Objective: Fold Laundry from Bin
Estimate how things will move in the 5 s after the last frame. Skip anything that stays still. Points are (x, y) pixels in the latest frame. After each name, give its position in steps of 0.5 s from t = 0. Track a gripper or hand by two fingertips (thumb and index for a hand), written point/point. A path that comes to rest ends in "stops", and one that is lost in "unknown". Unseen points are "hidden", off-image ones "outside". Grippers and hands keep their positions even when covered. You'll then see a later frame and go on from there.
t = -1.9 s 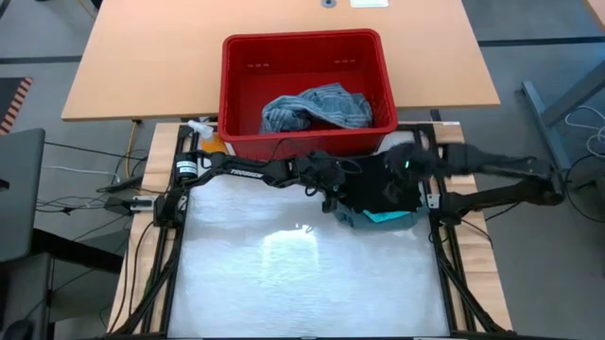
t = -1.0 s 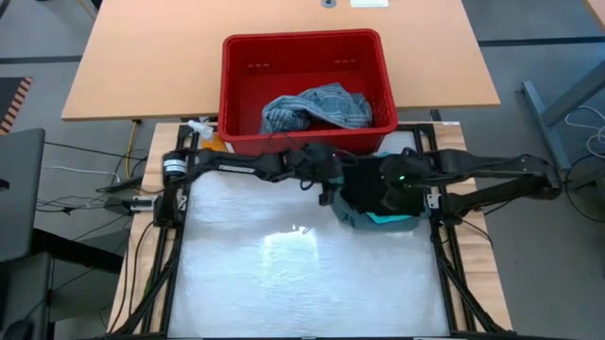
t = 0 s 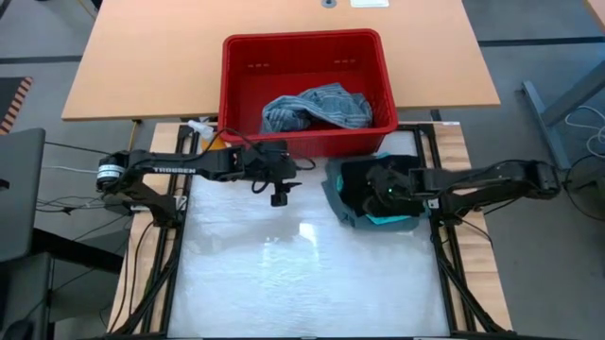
blue striped shirt: (317, 110) (317, 110) (317, 110) (317, 110) (317, 110) (315, 105) (310, 92) (305, 80) (322, 112) (348, 191) (337, 225)
human hand: outside outside outside (338, 336)/(346, 327) (309, 329)/(318, 318) (292, 324)/(301, 313) outside outside outside outside outside
robot's left gripper: (301, 170)/(301, 182) (307, 166)/(307, 179) (300, 144)/(301, 157) (290, 126)/(292, 138) (286, 121)/(289, 133) (287, 124)/(290, 136) (280, 125)/(283, 137) (265, 125)/(269, 137) (272, 156)/(273, 168) (273, 182)/(273, 195) (269, 227)/(268, 239)
robot's right gripper: (360, 192)/(364, 185) (347, 171)/(351, 162) (342, 130)/(348, 122) (315, 89)/(324, 82) (275, 108)/(286, 99) (281, 132)/(289, 120) (289, 111)/(290, 109) (295, 49)/(296, 47) (325, 60)/(325, 57) (374, 153)/(372, 147) (316, 200)/(315, 196)

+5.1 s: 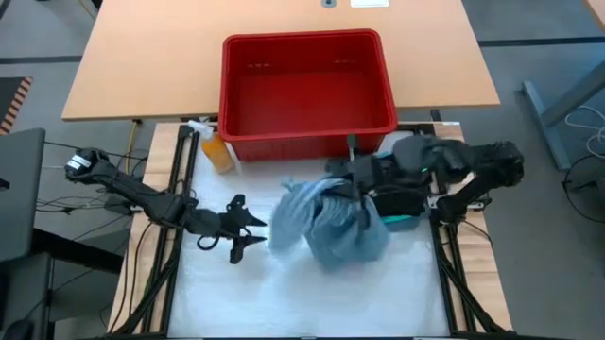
blue striped shirt: (330, 223) (306, 242) (301, 246) stops
robot's left gripper: (267, 226)/(267, 239) (260, 228)/(262, 241) (264, 239)/(266, 252) (268, 249)/(270, 259) (270, 254)/(270, 254) (267, 246)/(267, 246) (267, 240)/(267, 240) (264, 240)/(264, 240) (261, 241)/(261, 241) stops
robot's right gripper: (314, 197)/(314, 193) (285, 240)/(285, 238) (279, 243)/(280, 241) (279, 239)/(280, 237) (282, 253)/(284, 241) (296, 247)/(298, 231) (283, 306)/(280, 287) (264, 308)/(261, 292) (262, 287)/(262, 271) (255, 289)/(255, 276) (259, 282)/(259, 281)

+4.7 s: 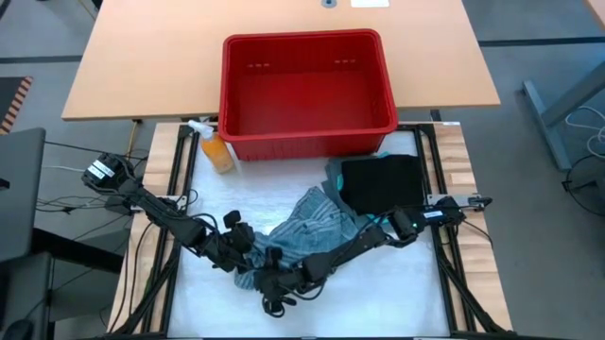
blue striped shirt: (302, 242) (298, 244) (294, 246) (290, 247) (285, 246) (280, 243) (271, 239) (268, 245) (270, 248) (273, 249) (281, 227)
robot's left gripper: (260, 240)/(260, 240) (256, 233)/(256, 233) (232, 211)/(232, 211) (230, 212)/(230, 212) (225, 217)/(225, 217) (222, 209)/(222, 209) (216, 235)/(216, 235) (218, 254)/(218, 254) (220, 252)/(220, 252) (217, 250)/(217, 250) (210, 237)/(210, 237)
robot's right gripper: (255, 283)/(255, 277) (274, 279)/(274, 277) (348, 237)/(348, 235) (339, 313)/(337, 311) (330, 295)/(326, 286) (348, 278)/(344, 256) (336, 241)/(339, 222) (326, 227)/(334, 214) (324, 245)/(327, 236) (320, 235)/(320, 234) (332, 171)/(332, 169)

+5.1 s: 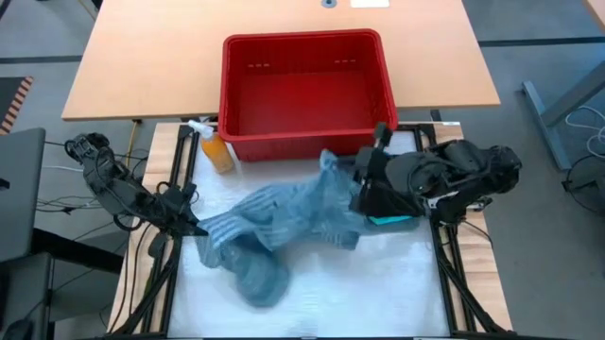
blue striped shirt: (283, 221) (284, 234) (283, 247) (277, 257) (276, 260) (281, 261) (282, 260) (282, 257) (274, 272) (270, 279) (269, 279)
robot's left gripper: (210, 234)/(210, 234) (204, 232)/(204, 232) (208, 285)/(208, 285) (201, 299)/(201, 300) (212, 296)/(212, 299) (217, 292)/(217, 297) (214, 292)/(213, 297) (205, 297)/(204, 301) (197, 303)/(196, 313) (201, 314)/(200, 321) (221, 299)/(216, 307)
robot's right gripper: (334, 162)/(335, 160) (350, 216)/(350, 214) (365, 295)/(366, 294) (359, 292)/(361, 287) (322, 232)/(327, 221) (326, 214)/(334, 204) (323, 222)/(325, 218) (328, 212)/(328, 210) (362, 251)/(362, 249) (360, 259)/(360, 257) (350, 261)/(351, 258)

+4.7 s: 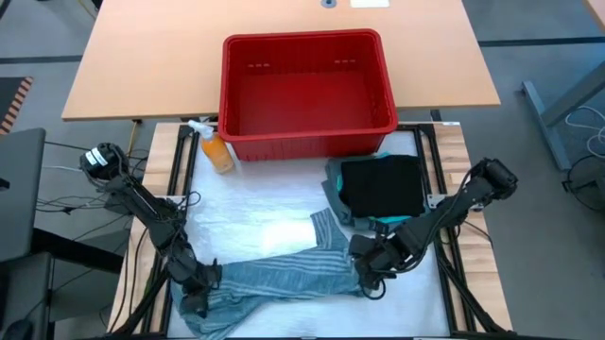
blue striped shirt: (269, 279) (268, 279) (268, 279) (267, 280) (271, 272) (291, 229) (290, 198) (284, 245) (286, 258) stops
robot's left gripper: (206, 312)/(205, 319) (244, 271)/(240, 283) (248, 263)/(247, 274) (253, 263)/(252, 273) (257, 260)/(257, 260) (234, 196)/(234, 196) (227, 217)/(227, 217) (232, 292)/(232, 292) (229, 293)/(227, 301) (229, 243)/(228, 252) (225, 223)/(226, 231)
robot's right gripper: (359, 258)/(360, 256) (343, 269)/(343, 267) (355, 275)/(356, 273) (353, 272)/(354, 270) (350, 271)/(350, 269) (344, 207)/(344, 204) (361, 233)/(361, 230) (364, 315)/(364, 313) (366, 328)/(367, 327) (376, 323)/(376, 321) (376, 323)/(376, 321)

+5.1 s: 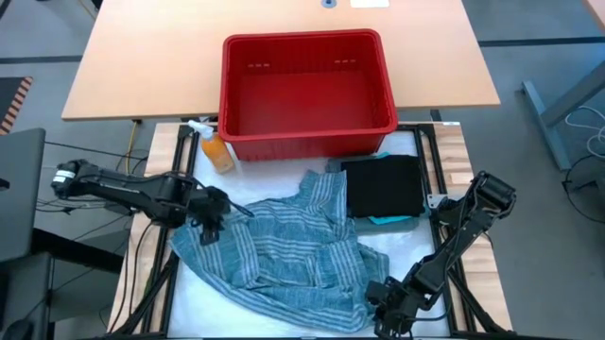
blue striped shirt: (283, 257) (283, 257) (283, 257) (283, 257) (284, 256) (288, 251) (293, 223) (303, 201) (312, 200) (305, 238) (307, 266)
robot's left gripper: (224, 222)/(224, 230) (215, 218)/(217, 230) (214, 225)/(214, 235) (215, 229)/(215, 229) (203, 236)/(203, 236) (195, 218)/(195, 218) (187, 160)/(187, 160) (173, 130)/(173, 130) (181, 174)/(181, 174) (189, 244)/(189, 244) (184, 254)/(184, 254)
robot's right gripper: (375, 322)/(376, 320) (374, 321)/(375, 320) (374, 321)/(374, 319) (374, 321)/(374, 319) (375, 321)/(376, 320) (379, 305)/(378, 303) (389, 234)/(388, 232) (416, 161)/(415, 160) (408, 211)/(407, 209) (415, 290)/(415, 289) (417, 338)/(417, 338)

